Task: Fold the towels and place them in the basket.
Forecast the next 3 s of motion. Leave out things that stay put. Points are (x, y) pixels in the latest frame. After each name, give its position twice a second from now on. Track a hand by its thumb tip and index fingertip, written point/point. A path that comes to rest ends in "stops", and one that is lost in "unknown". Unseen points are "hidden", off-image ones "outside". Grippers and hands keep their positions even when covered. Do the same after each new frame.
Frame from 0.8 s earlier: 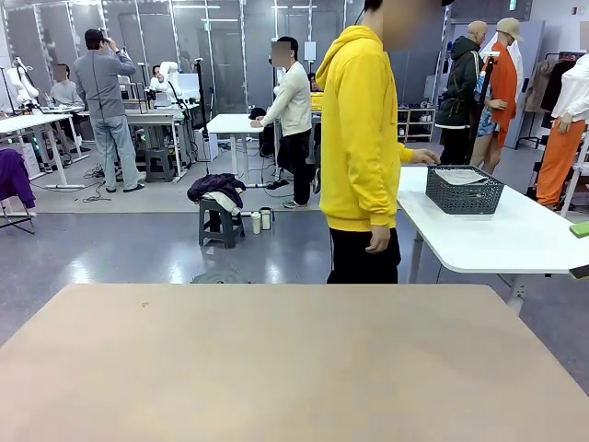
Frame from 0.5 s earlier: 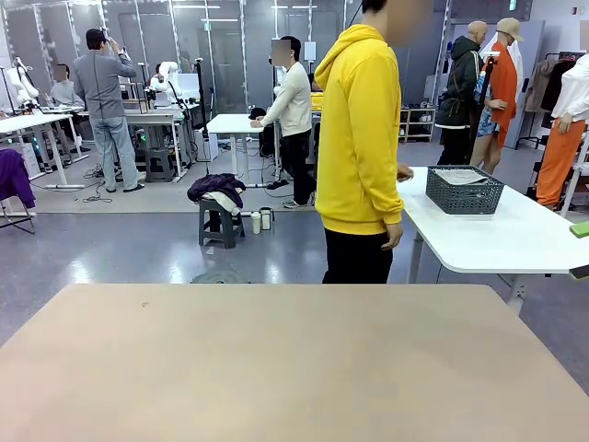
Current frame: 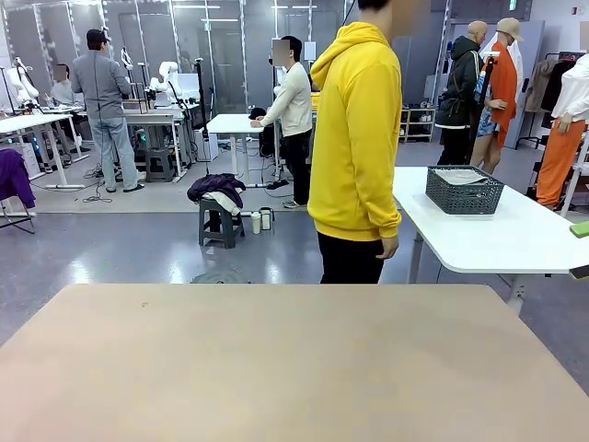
hand on the left: (391, 253)/(381, 258) (392, 267)/(383, 274) (390, 259)/(380, 265) (387, 252)/(377, 257) (385, 244)/(375, 249) stops

